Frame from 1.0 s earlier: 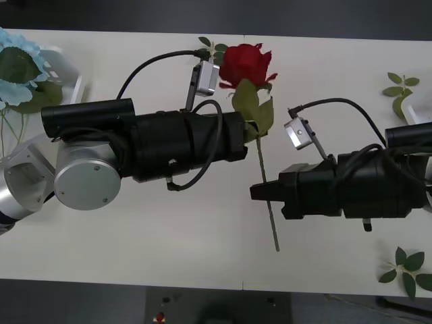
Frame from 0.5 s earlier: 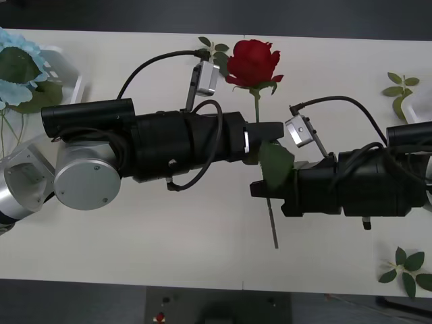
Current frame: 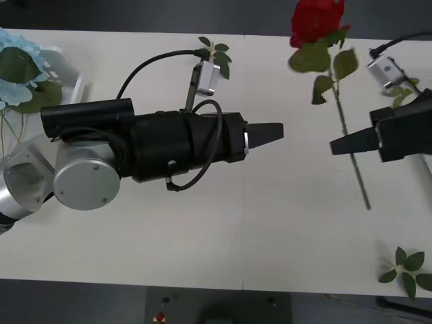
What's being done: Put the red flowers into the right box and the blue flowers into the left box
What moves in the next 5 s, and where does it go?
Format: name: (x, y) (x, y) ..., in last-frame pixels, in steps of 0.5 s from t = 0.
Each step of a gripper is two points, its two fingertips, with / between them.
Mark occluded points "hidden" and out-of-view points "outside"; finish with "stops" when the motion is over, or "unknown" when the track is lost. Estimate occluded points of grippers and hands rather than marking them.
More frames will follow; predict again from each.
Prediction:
robot's left gripper: (279, 129)/(249, 126) (197, 82)/(170, 85) (76, 92)/(52, 106) (121, 150)/(98, 168) (135, 187)/(136, 137) (177, 220)/(184, 172) (173, 224)/(181, 177) (171, 223)/(180, 175) (174, 229)/(181, 183) stops
robot's right gripper: (330, 147)/(330, 147) outside outside outside outside outside outside outside outside (401, 161)/(399, 118) (338, 206)/(337, 167)

